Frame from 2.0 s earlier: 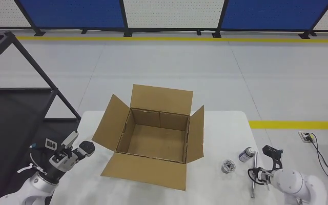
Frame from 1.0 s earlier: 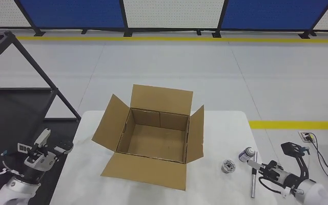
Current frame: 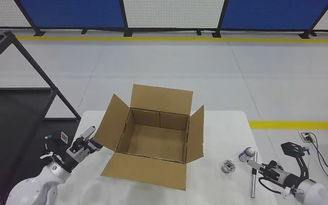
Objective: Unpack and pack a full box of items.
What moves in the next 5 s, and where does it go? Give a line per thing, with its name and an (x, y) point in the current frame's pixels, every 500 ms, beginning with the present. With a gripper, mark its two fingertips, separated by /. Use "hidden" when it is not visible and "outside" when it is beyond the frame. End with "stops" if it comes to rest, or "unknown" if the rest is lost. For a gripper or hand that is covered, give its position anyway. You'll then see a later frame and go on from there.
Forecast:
open cardboard box: (155, 137) (155, 137) (161, 134) (163, 134) (161, 136) (158, 139) stops
robot's left gripper: (100, 141)/(92, 127) (98, 142)/(92, 129) (100, 137)/(100, 130) (101, 137)/(101, 137) (100, 141)/(100, 140) (96, 149)/(92, 140) (84, 147)/(65, 135) (84, 148)/(63, 135) stops
robot's right gripper: (247, 161)/(271, 166) (247, 161)/(271, 166) (247, 161)/(271, 166) (247, 161)/(271, 166) (247, 161)/(271, 166) (246, 162)/(270, 167) (242, 170)/(274, 173) (241, 170)/(273, 173) (238, 166)/(269, 170) (248, 166)/(263, 169) (248, 167)/(262, 169)

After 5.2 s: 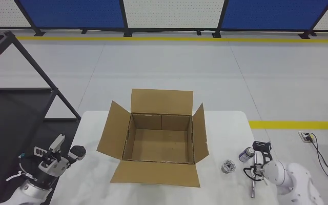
metal rod with black band: (254, 174) (262, 173) (270, 165) (265, 162) (249, 149) (219, 138) (190, 127) (171, 123) (168, 130) (168, 134) (170, 139)
robot's right gripper: (250, 168)/(260, 169) (260, 166)/(263, 167) (266, 157)/(268, 157) (265, 157)/(267, 157) (242, 139)/(245, 138) (188, 121)/(190, 119) (189, 121)/(191, 119) (154, 115)/(155, 112) (150, 124)/(151, 122) (158, 130)/(159, 128) (160, 138)/(161, 136)

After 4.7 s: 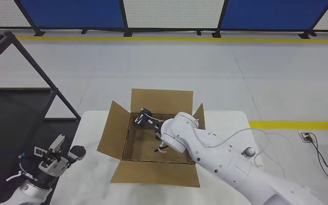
metal rod with black band: (168, 135) (171, 142) (169, 144) (167, 146) stops
robot's right gripper: (158, 130)/(159, 128) (162, 139)/(163, 138) (162, 142)/(163, 140) (162, 143)/(163, 142) (160, 146)/(167, 137) (156, 138)/(162, 128) (148, 135)/(160, 112) (147, 140)/(160, 111) (156, 145)/(173, 114) (158, 145)/(177, 109) (205, 149)/(230, 114)

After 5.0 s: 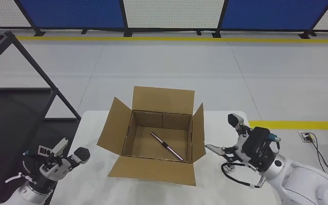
silver cylindrical metal part: (228, 167) (228, 167) (228, 167) (228, 167) (228, 167) (228, 167) (228, 167) (228, 167) (229, 164) (233, 150) (233, 140)
robot's right gripper: (205, 149)/(230, 114) (220, 149)/(246, 122) (224, 154)/(249, 129) (233, 160)/(257, 142) (237, 157)/(263, 145) (232, 174)/(253, 150) (226, 176)/(245, 152) (219, 175)/(236, 153) (220, 175)/(234, 156) (223, 160)/(231, 151) (224, 141)/(235, 129)

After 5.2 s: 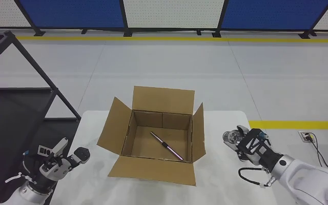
silver cylindrical metal part: (232, 137) (211, 130) (190, 126) (170, 122) (162, 125) (166, 132) (169, 136) hidden (171, 144) stops
robot's left gripper: (88, 151)/(64, 139) (86, 151)/(68, 142) (86, 158)/(65, 151) (86, 158)/(65, 151) (88, 156)/(67, 149) (88, 156)/(68, 149) (86, 157)/(65, 150) (85, 158)/(65, 152) (86, 159)/(65, 153) (85, 161)/(65, 156) (88, 162)/(68, 156)
robot's right gripper: (224, 141)/(235, 129) (202, 136)/(211, 120) (153, 123)/(161, 107) (150, 123)/(157, 110) (153, 128)/(161, 117) (158, 134)/(166, 125) (160, 135)/(167, 127) (158, 137)/(169, 124) (153, 138)/(170, 118) (151, 134)/(169, 113) (157, 134)/(175, 109)

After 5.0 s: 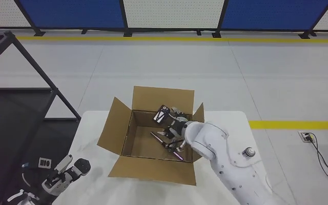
blue spray can: (247, 155) hidden (247, 155) (247, 155) (236, 148) (211, 131) (185, 115) (174, 115) (166, 121) (158, 126) (160, 128)
robot's left gripper: (88, 162)/(68, 156) (91, 160)/(74, 153) (96, 159)/(81, 151) (106, 159)/(95, 152) (106, 159)/(96, 151) (105, 158)/(94, 151) (97, 159)/(82, 152) (85, 160)/(64, 153) (88, 159)/(69, 152) stops
robot's right gripper: (157, 134)/(175, 109) (193, 138)/(223, 111) (233, 152)/(263, 141) (233, 156)/(261, 154) (236, 153)/(261, 153) (242, 137)/(251, 136) (188, 113)/(197, 105) (141, 117)/(146, 109) (149, 127)/(154, 121) (152, 127)/(157, 121) (154, 129)/(160, 124)

